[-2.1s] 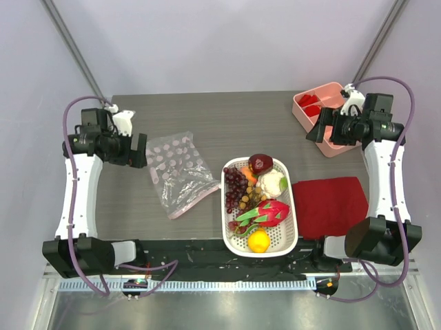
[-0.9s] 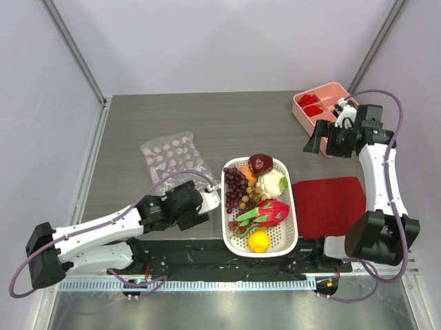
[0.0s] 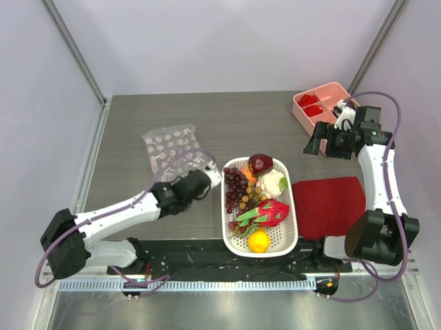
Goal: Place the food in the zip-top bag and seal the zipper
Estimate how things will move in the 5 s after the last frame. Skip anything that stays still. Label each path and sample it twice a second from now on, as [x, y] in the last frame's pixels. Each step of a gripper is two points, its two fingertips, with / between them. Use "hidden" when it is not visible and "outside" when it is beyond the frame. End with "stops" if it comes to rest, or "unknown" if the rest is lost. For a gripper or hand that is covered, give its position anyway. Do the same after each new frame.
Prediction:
clear polka-dot zip-top bag: [177, 159] [178, 165] [178, 164] [177, 158] [169, 156] [164, 159] [165, 159] [165, 162] [164, 169] [166, 164] [167, 162]
robot's left gripper: [183, 185]/[183, 185] [182, 187]/[194, 208] [184, 187]/[190, 200] [191, 177]/[191, 177] [169, 157]/[169, 157] [173, 154]/[173, 154] [180, 154]/[180, 154] [181, 158]/[181, 158] stops
robot's right gripper: [305, 151]/[326, 154] [305, 138]/[326, 140] [304, 143]/[325, 145] [304, 140]/[325, 143] [275, 125]/[293, 126] [210, 137]/[224, 137] [189, 134]/[207, 132] [187, 132]/[203, 131] [182, 134]/[196, 132] [191, 136]/[207, 133] [198, 140]/[211, 139]

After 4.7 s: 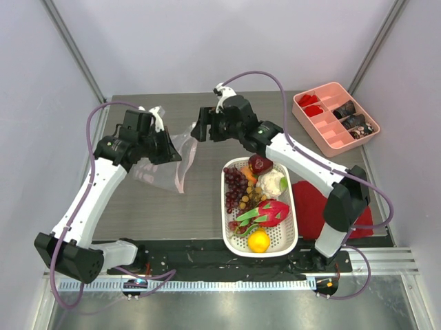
clear polka-dot zip-top bag: [167, 161] [167, 163] [168, 165] [172, 163] [175, 158] [173, 162] [170, 169] [169, 171] [172, 167] [174, 165] [170, 168]
robot's left gripper: [180, 158]/[180, 158] [182, 158]/[182, 158] [184, 159]/[185, 159] [182, 159]/[182, 159] [169, 156]/[170, 156] [177, 154]/[184, 156] [182, 156]/[182, 156] [182, 154]/[182, 154] [178, 152]/[179, 152] [164, 150]/[164, 150] [172, 156]/[172, 156]
robot's right gripper: [192, 134]/[210, 131] [197, 141]/[211, 140] [190, 141]/[202, 139] [192, 139]/[192, 139] [200, 145]/[200, 145] [195, 145]/[195, 145] [187, 140]/[191, 138] [191, 149]/[205, 145] [202, 155]/[202, 155] [210, 151]/[212, 150] [219, 154]/[232, 141]

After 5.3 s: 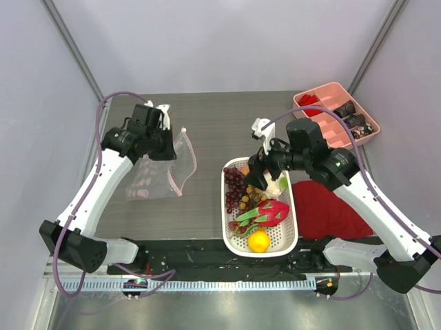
clear polka-dot zip-top bag: [165, 171] [165, 172] [164, 173] [168, 172] [178, 171] [188, 175] [189, 177] [189, 169] [195, 170] [199, 175] [202, 178]
yellow-brown longan bunch: [252, 197] [252, 196] [251, 197] [245, 189] [230, 161] [205, 137] [203, 156] [204, 173] [190, 182] [196, 183] [203, 184]
robot's left gripper: [175, 156]/[175, 156] [178, 160]/[178, 160] [178, 161]/[178, 161] [180, 161]/[180, 161] [188, 159]/[188, 159] [197, 157]/[197, 157] [197, 156]/[197, 156] [198, 154]/[198, 154] [202, 161]/[202, 161] [203, 165]/[203, 165] [206, 166]/[206, 166]
robot's right gripper: [243, 180]/[255, 160] [259, 210]/[262, 188] [252, 203]/[253, 195] [253, 187]/[253, 186] [245, 155]/[245, 155] [221, 137]/[222, 136] [222, 163]/[222, 162] [221, 180]/[221, 179] [204, 188]/[203, 187] [213, 172]/[212, 171] [213, 175]/[211, 160]

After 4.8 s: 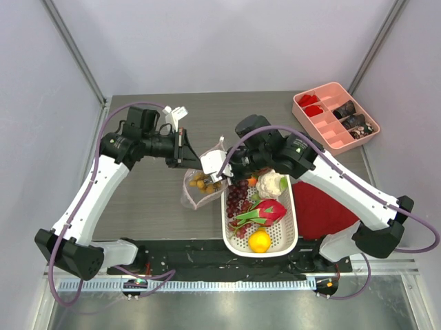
clear polka-dot zip-top bag: [203, 178] [200, 177] [196, 169] stops
yellow-brown longan bunch: [204, 184] [200, 185] [192, 189] [190, 192] [190, 192] [190, 192] [190, 192] [189, 194] [186, 195] stops
dark red apple: hidden [260, 164] [260, 164] [260, 164] [260, 164] [255, 148] [209, 130] [202, 147] [201, 168] [193, 178] [189, 179]
robot's left gripper: [205, 166]/[205, 166] [202, 157]/[202, 157] [196, 151]/[196, 151] stops
robot's right gripper: [220, 174]/[220, 173] [206, 169]/[209, 141] [248, 157]/[264, 137] [258, 171]/[262, 148] [260, 175]/[260, 155] [249, 151]/[257, 130] [206, 120]/[218, 106] [194, 159]/[206, 147] [199, 173]/[211, 152] [206, 155]/[222, 138] [209, 158]/[220, 150]

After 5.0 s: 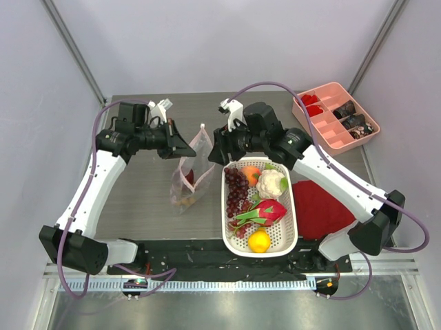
red and green dragon fruit: [265, 213] [265, 213] [265, 213] [265, 213] [265, 213] [265, 213] [265, 213] [266, 213] [264, 209] [247, 184] [207, 128]
robot's left gripper: [195, 153]/[195, 153] [176, 147]/[182, 146] [178, 152]/[190, 153] [180, 158]/[180, 158] [177, 156]/[177, 156] [182, 155]/[182, 155] [182, 159]/[182, 159] stops
robot's right gripper: [209, 158]/[220, 150] [210, 155]/[210, 155] [203, 153]/[203, 153] [206, 150]/[206, 150] [219, 156]/[231, 141] [242, 195]/[246, 168] [246, 224]/[242, 200] [245, 216]/[244, 211] [248, 206]/[248, 206] [249, 167]/[249, 167] [216, 107]/[216, 107]

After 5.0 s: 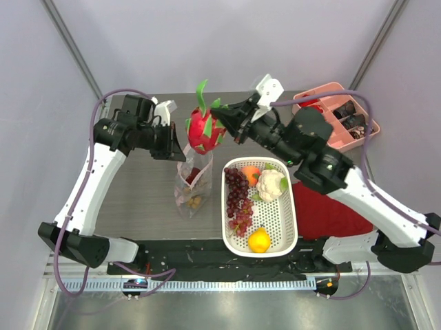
dark red apple: [192, 177] [191, 182] [191, 186] stops
red and green dragon fruit: [205, 125] [203, 153] [201, 172] [198, 178] stops
yellow lemon: [259, 241] [259, 241] [259, 241] [259, 241] [259, 241] [259, 241] [259, 241] [259, 241] [262, 241] [275, 238] [280, 236]
robot's right gripper: [213, 108]/[213, 108] [203, 143]/[203, 143] [198, 155]/[198, 154] [192, 141]/[211, 127] [243, 173]/[260, 149] [248, 187]/[263, 169] [239, 187]/[251, 169] [270, 199]/[270, 173] [278, 208]/[270, 187] [274, 199]/[265, 182] [266, 189]/[266, 188]

